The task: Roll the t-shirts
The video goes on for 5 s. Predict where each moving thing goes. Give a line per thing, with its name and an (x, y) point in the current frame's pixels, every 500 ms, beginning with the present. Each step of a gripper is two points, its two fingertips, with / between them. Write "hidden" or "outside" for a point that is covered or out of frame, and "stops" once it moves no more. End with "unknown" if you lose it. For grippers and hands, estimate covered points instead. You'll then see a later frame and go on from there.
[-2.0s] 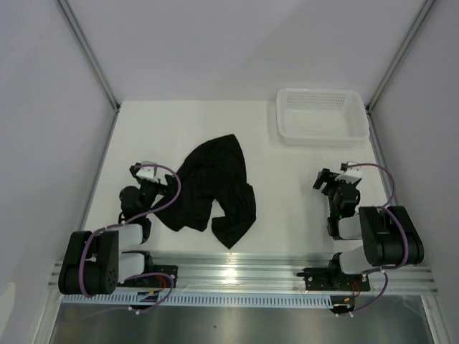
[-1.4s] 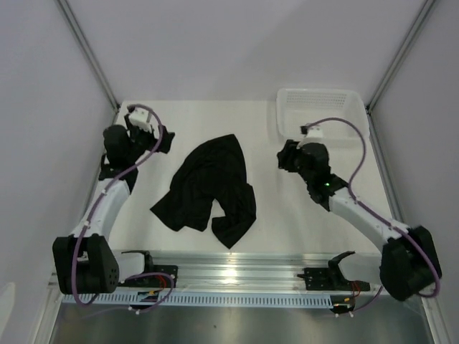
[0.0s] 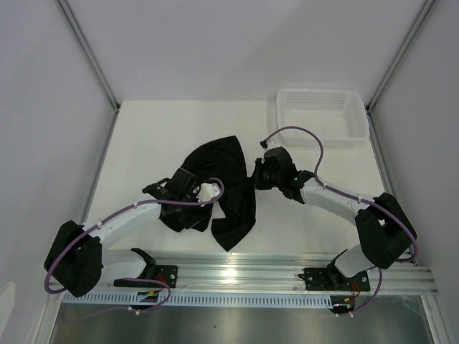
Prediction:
black t-shirt: (214, 190) (219, 187) (237, 165) (239, 170) (237, 180) (223, 165) (210, 149) (208, 164) (208, 179) stops
robot's left gripper: (187, 206)/(196, 223) (189, 215)/(189, 215) (168, 164)/(168, 164) (131, 164)/(131, 164) (140, 120)/(140, 120) (112, 65)/(112, 65) (183, 180)/(183, 180) (197, 209)/(198, 232) (139, 169)/(156, 174) (136, 176)/(153, 179) (133, 179)/(149, 182)
robot's right gripper: (250, 182)/(250, 182) (261, 176)/(261, 176) (282, 139)/(282, 139) (350, 128)/(350, 128) (318, 105)/(318, 105) (277, 68)/(277, 68) (273, 159)/(273, 159) (283, 167)/(297, 169) (225, 174)/(237, 172) (227, 185)/(236, 183) (231, 187)/(231, 187)

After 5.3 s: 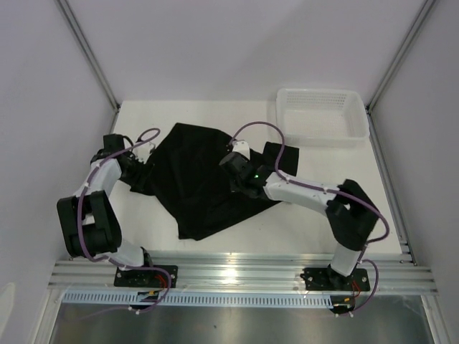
black t-shirt: (208, 179) (213, 177) (219, 178) (226, 180) (227, 179) (225, 175) (215, 149) (199, 108) (210, 151) (215, 173) (216, 175)
robot's left gripper: (131, 178)/(145, 186) (139, 178)/(148, 194) (148, 183)/(152, 201) (157, 194)/(157, 208) (152, 192)/(152, 192) (109, 142)/(109, 142) (103, 112)/(103, 112) (87, 86)/(87, 86) (122, 176)/(122, 176) (126, 203)/(126, 203) (130, 213)/(130, 213)
robot's right gripper: (236, 182)/(236, 182) (264, 193)/(264, 193) (300, 192)/(300, 192) (298, 195)/(298, 195) (302, 191)/(302, 191) (322, 155)/(322, 155) (303, 108)/(303, 108) (292, 61)/(292, 61) (283, 161)/(283, 161) (293, 198)/(294, 199) (291, 189)/(302, 193)

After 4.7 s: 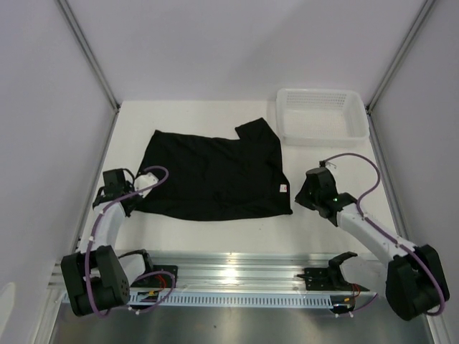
robot's left gripper: (127, 206)/(127, 206) (130, 214)/(130, 214) (127, 218)/(127, 218) stops
robot's right gripper: (297, 197)/(301, 199) (278, 168)/(279, 169) (257, 160)/(257, 160) (275, 161)/(275, 161) (286, 162)/(286, 162) (258, 158)/(266, 156) (232, 178)/(240, 174) (233, 177)/(240, 173) stops

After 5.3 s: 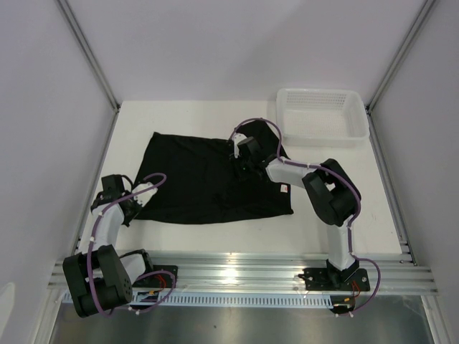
robot's left gripper: (126, 219)/(126, 219) (126, 219)/(126, 219) (126, 217)/(126, 217) (126, 217)/(126, 217) (124, 210)/(124, 210) (128, 198)/(128, 198) (134, 190)/(134, 190) (131, 200)/(131, 200) (132, 206)/(132, 206) (134, 195)/(134, 195) (137, 192)/(137, 192)
robot's right gripper: (236, 175)/(238, 174) (238, 175)/(238, 175) (237, 175)/(239, 174) (239, 177)/(239, 177) (251, 171)/(251, 171) (279, 160)/(279, 160) (281, 163)/(281, 163) (278, 177)/(278, 177) (284, 203)/(284, 203) (280, 191)/(280, 191) (280, 175)/(280, 175)

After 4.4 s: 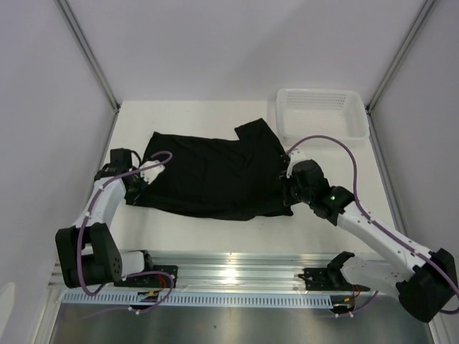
black t-shirt: (217, 173) (217, 173) (217, 172) (217, 172) (217, 172) (217, 172) (217, 172) (217, 172) (218, 177) (221, 185) (223, 191)
robot's left gripper: (134, 196)/(134, 196) (137, 192)/(137, 192) (139, 186)/(139, 186) (137, 182)/(139, 183) (133, 177)/(140, 181) (134, 187)/(141, 191) (128, 192)/(138, 197) (131, 195)/(138, 198) (136, 201)/(136, 201) (134, 218)/(134, 218) (128, 189)/(140, 196)
robot's right gripper: (279, 193)/(279, 193) (280, 176)/(280, 176) (277, 172)/(277, 172) (276, 171)/(276, 171) (273, 170)/(273, 170) (267, 168)/(275, 166) (279, 173)/(293, 173) (279, 205)/(290, 206) (289, 210)/(289, 210) (295, 222)/(295, 222) (296, 229)/(300, 231)

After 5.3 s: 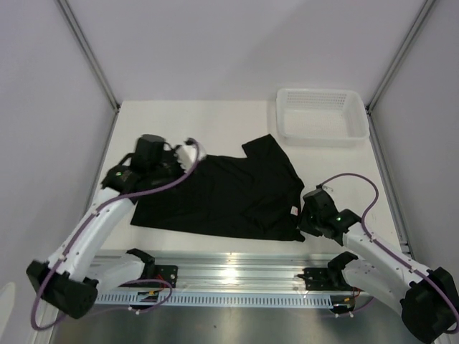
robot's left gripper: (186, 169)/(193, 181) (252, 207)/(255, 217) (262, 207)/(264, 212) (262, 209)/(262, 209) (257, 200)/(257, 200) (256, 200)/(259, 207) (252, 189)/(256, 195) (252, 199)/(255, 204) (252, 203)/(254, 206) (254, 203)/(254, 203) (252, 197)/(256, 204)
robot's right gripper: (297, 225)/(303, 228) (296, 228)/(301, 230) (295, 230)/(301, 232) (297, 232)/(297, 232) (298, 233)/(298, 233) (295, 223)/(304, 227) (284, 192)/(289, 193) (275, 194)/(281, 194) (275, 192)/(277, 192) (276, 183)/(276, 183) (274, 203)/(274, 203)

